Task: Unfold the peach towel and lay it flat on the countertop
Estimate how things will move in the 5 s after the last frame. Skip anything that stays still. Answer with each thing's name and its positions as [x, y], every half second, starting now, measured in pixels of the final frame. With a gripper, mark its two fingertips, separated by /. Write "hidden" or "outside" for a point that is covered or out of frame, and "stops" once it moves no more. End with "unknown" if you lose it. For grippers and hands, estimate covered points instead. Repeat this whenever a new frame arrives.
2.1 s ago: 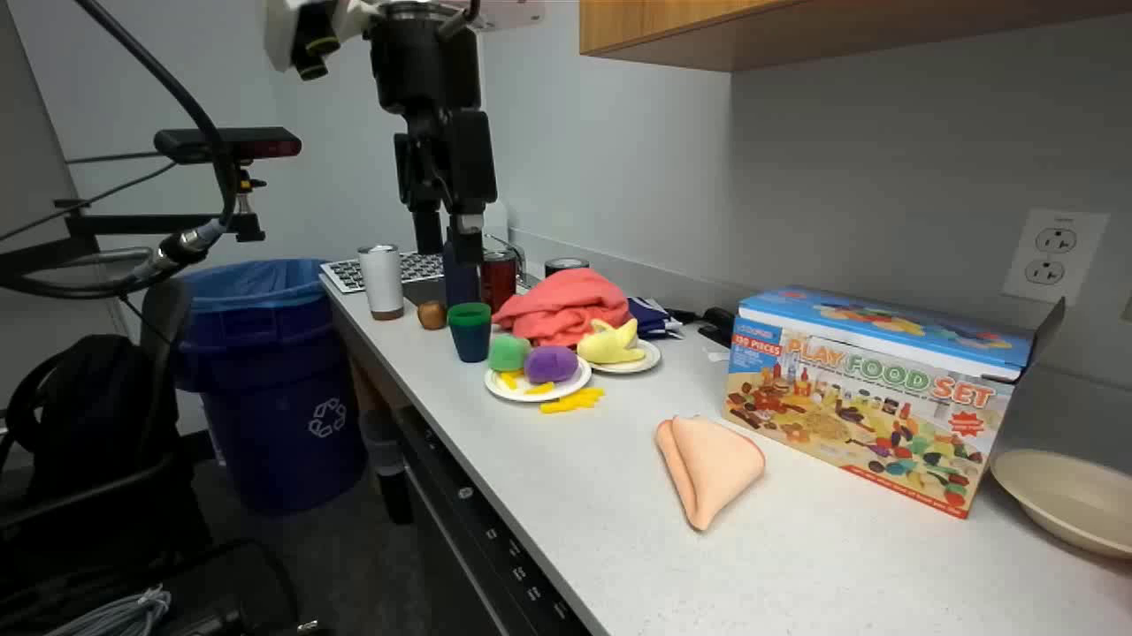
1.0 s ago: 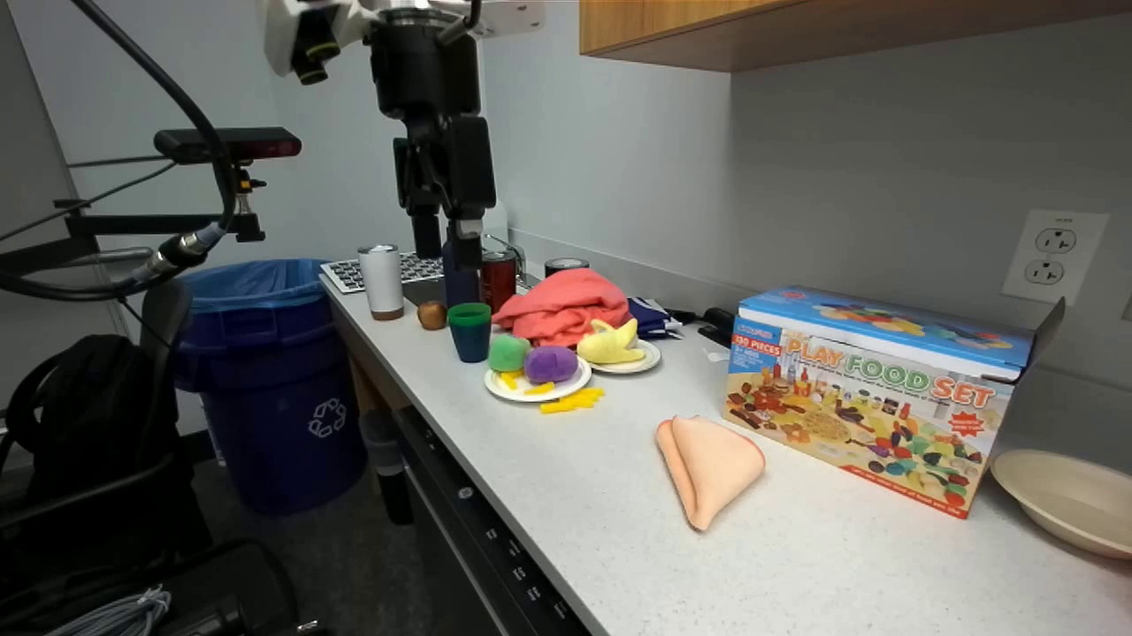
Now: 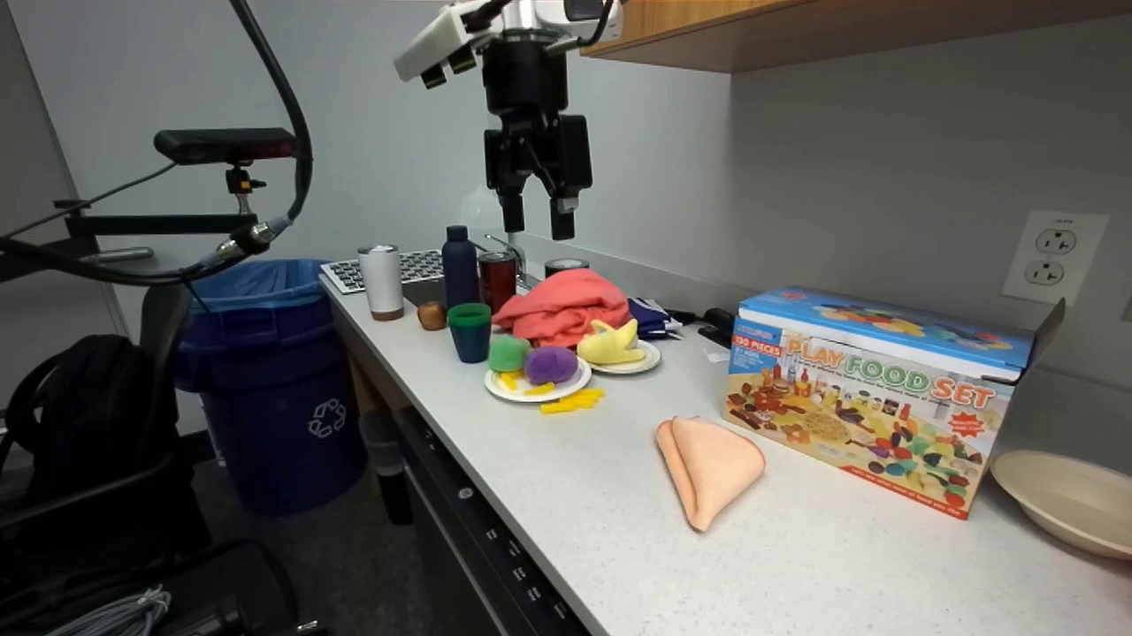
black robot gripper: [515, 231]/[564, 238] [555, 270]/[606, 281] [594, 309]/[647, 323] [613, 325]/[668, 341] [631, 341]/[688, 359] [648, 357]/[706, 376] [658, 372]/[717, 393] [666, 396]/[722, 420] [680, 414]/[714, 434] [697, 430]/[710, 438] [672, 413]/[716, 436]

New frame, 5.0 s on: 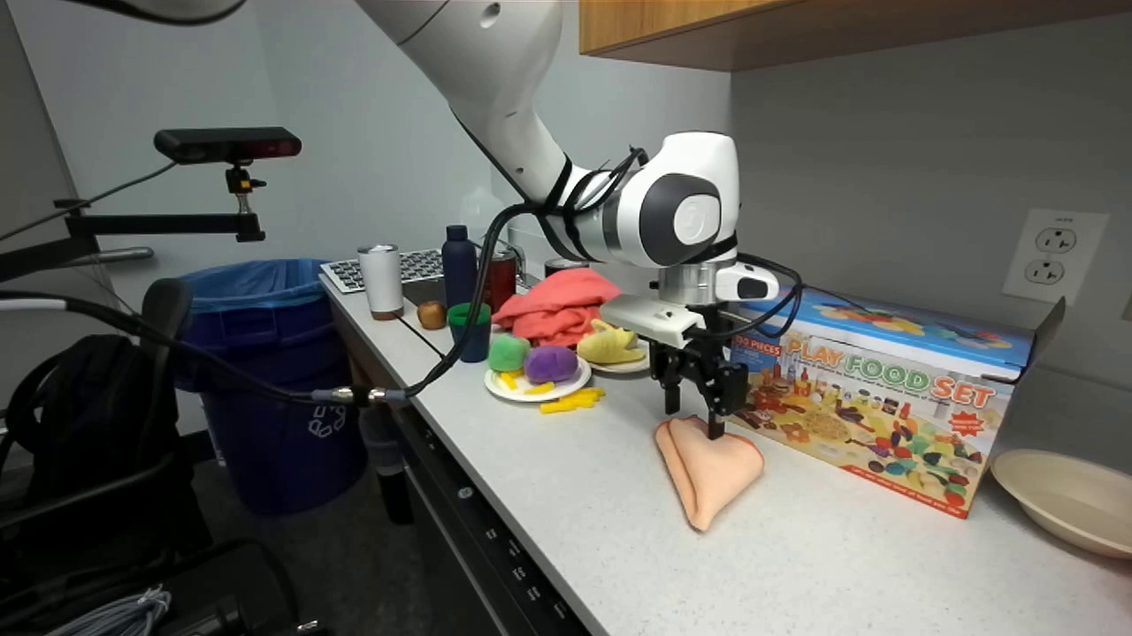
peach towel: [709, 468] [709, 468] [706, 467] [718, 468] [744, 476] [758, 488] [772, 506] [782, 519] stops
black robot gripper: [672, 413]/[716, 436] [679, 420]/[706, 436] [689, 425]/[698, 432] [736, 420]/[743, 424] [808, 431]/[825, 438] [812, 445]/[861, 454] [806, 423]/[880, 410] [771, 414]/[848, 410] [730, 417]/[805, 428] [702, 420]/[775, 436] [703, 432]/[771, 447]

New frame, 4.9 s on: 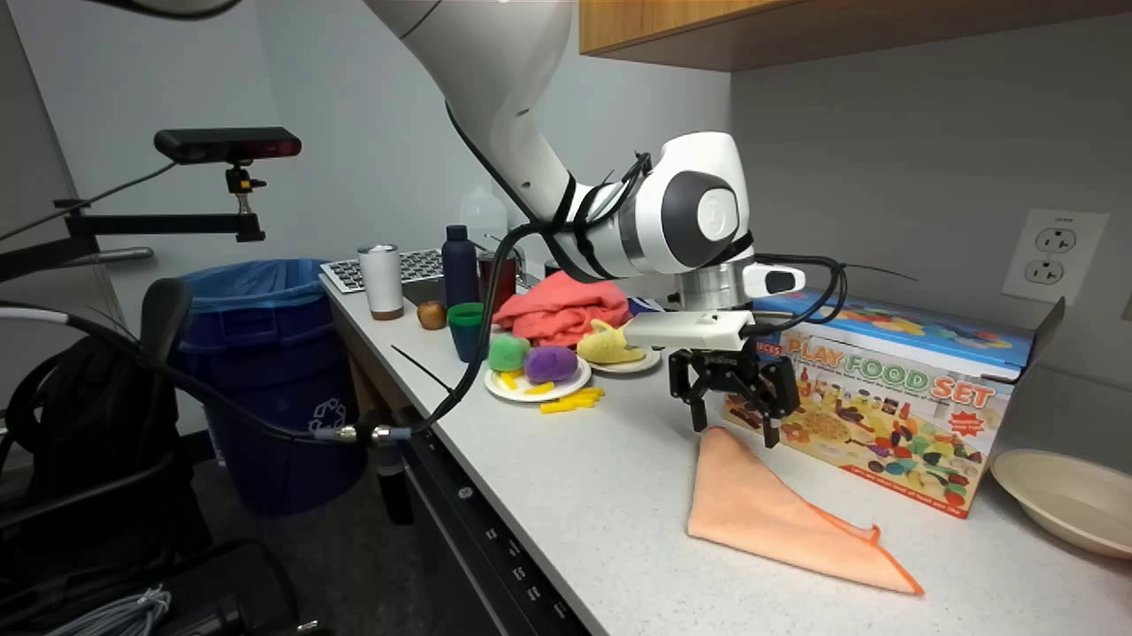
peach towel: [782, 519] [784, 522] [791, 534] [751, 497] [718, 468] [718, 464] [726, 470] [729, 493] [730, 522] [729, 534] [729, 534]
black robot gripper: [700, 429]/[773, 445] [712, 440]/[766, 452] [730, 449]/[745, 456] [690, 430]/[699, 435] [660, 412]/[667, 415] [688, 388]/[695, 392] [736, 418]/[744, 421] [732, 471]/[750, 478] [707, 527]/[739, 540] [679, 507]/[740, 529] [680, 466]/[755, 487]

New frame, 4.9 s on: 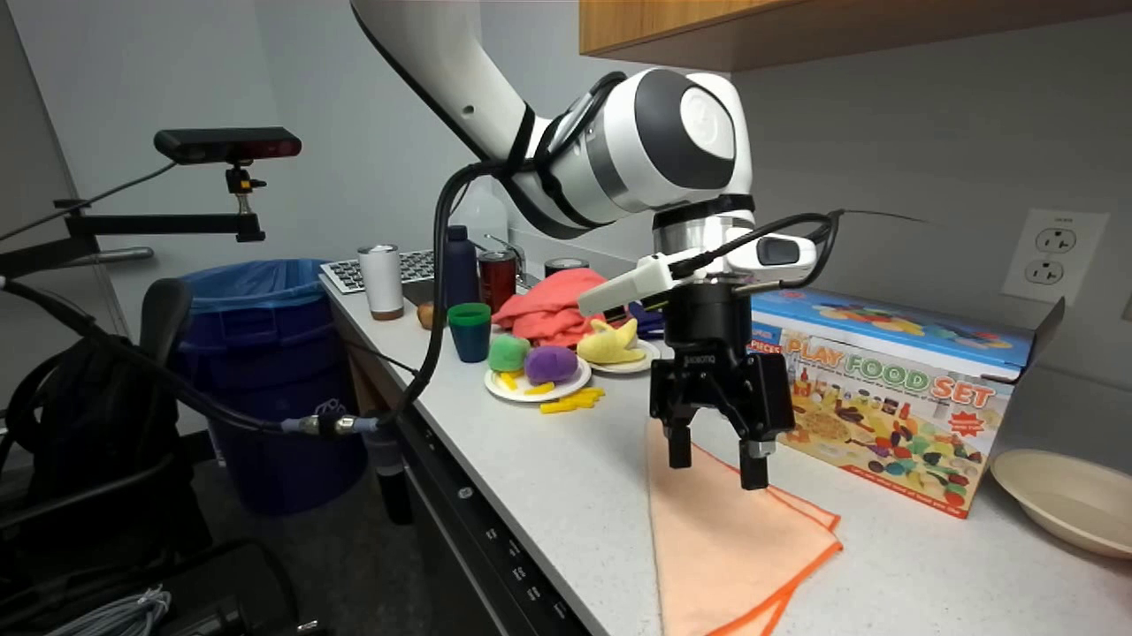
black robot gripper: [679, 466]/[755, 488] [682, 463]/[757, 484] [747, 441]/[833, 473] [783, 465]/[880, 518] [790, 482]/[890, 542] [788, 492]/[883, 551] [785, 502]/[876, 560] [790, 517]/[857, 562] [802, 534]/[830, 555] [807, 525]/[836, 544] [797, 509]/[852, 544]

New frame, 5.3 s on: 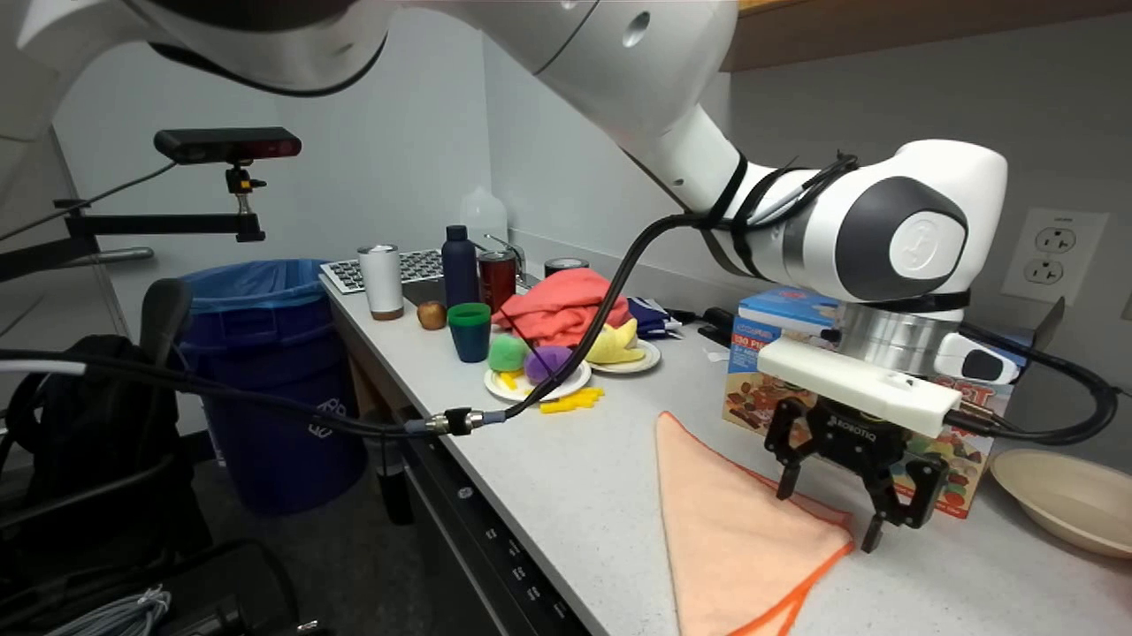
peach towel: [739, 535] [739, 535] [745, 538] [747, 538] [748, 530] [762, 524] [777, 522] stops
black robot gripper: [784, 496]/[867, 549] [790, 523]/[852, 565] [805, 542]/[834, 562] [810, 543]/[824, 552] [804, 513]/[817, 521] [812, 488]/[824, 494] [806, 479]/[837, 493] [764, 480]/[843, 515] [751, 462]/[841, 503] [748, 440]/[840, 484] [773, 436]/[860, 482]

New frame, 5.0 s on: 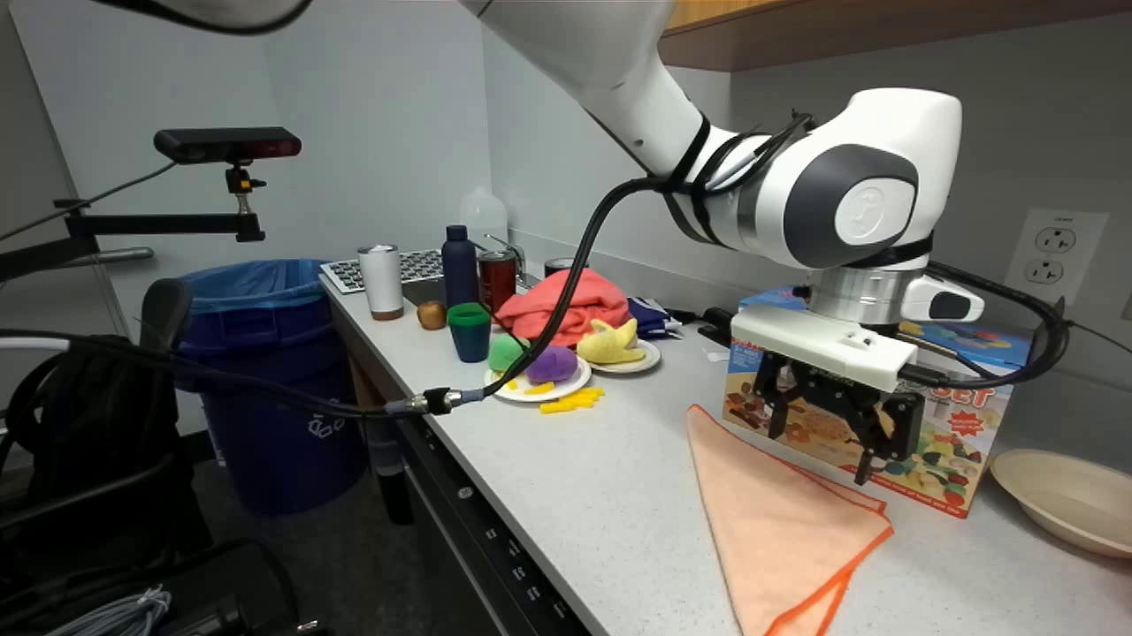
peach towel: [778, 525] [778, 525] [778, 525] [778, 525] [779, 525] [785, 528] [784, 528] [777, 528] [747, 525] stops
black robot gripper: [773, 436]/[860, 482] [802, 452]/[885, 504] [834, 481]/[919, 543] [855, 494]/[935, 559] [869, 510]/[933, 568] [885, 519]/[926, 557] [889, 526]/[907, 542] [884, 522]/[893, 528] [847, 495]/[855, 500] [815, 484]/[824, 489] [792, 475]/[801, 481]

